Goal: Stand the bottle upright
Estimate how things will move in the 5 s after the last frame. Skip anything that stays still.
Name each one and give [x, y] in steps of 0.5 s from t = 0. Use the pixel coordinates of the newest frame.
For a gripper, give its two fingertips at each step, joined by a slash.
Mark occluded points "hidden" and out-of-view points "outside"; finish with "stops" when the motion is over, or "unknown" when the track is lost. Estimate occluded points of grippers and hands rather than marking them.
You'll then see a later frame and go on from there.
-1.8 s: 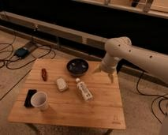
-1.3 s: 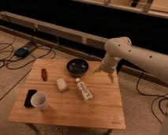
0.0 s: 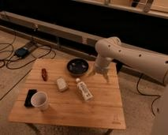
robot's right gripper: [89, 79]/[107, 83] [84, 84]/[102, 84] [81, 86]/[98, 83] [79, 90]/[96, 84] [79, 91]/[94, 84] [79, 91]/[94, 83] [77, 92]/[93, 85] [76, 92]/[91, 85] [76, 93]/[90, 86] stops

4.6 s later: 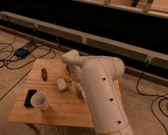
clear plastic bottle with white cap: [85, 90] [84, 90] [84, 91] [85, 90] [85, 83] [86, 74] [87, 71] [88, 71] [87, 71] [85, 70] [85, 65]
robot's right gripper: [75, 93]/[90, 86] [76, 93]/[90, 87] [79, 93]/[88, 89] [83, 90]/[84, 90] [84, 83]/[85, 82] [85, 73]/[86, 73] [87, 69]/[88, 69] [89, 70]/[90, 70] [86, 72]/[87, 72] [85, 72]/[86, 71] [85, 64]/[86, 64]

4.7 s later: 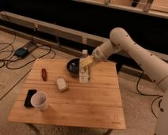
clear plastic bottle with white cap: [85, 67] [85, 63] [85, 63] [85, 64] [85, 66] [86, 71] [87, 74] [87, 76] [85, 78] [84, 79] [83, 80]
robot's right gripper: [85, 69]/[85, 69] [85, 64]/[86, 63] [85, 63]/[86, 63] [84, 59]/[85, 59] [84, 66]/[85, 65] [86, 71]/[87, 70] [87, 74]/[87, 73] [86, 77]/[87, 76] [84, 78]/[85, 77] [84, 79]/[84, 78] [83, 79]/[83, 79]

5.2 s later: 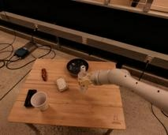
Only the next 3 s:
clear plastic bottle with white cap: [83, 80] [83, 81] [85, 83] stops
robot's right gripper: [83, 79]/[83, 79] [82, 80]/[83, 80] [84, 82]/[85, 81] [85, 82]/[86, 81] [84, 84]/[87, 80] [81, 88]/[90, 77] [80, 89]/[90, 77]

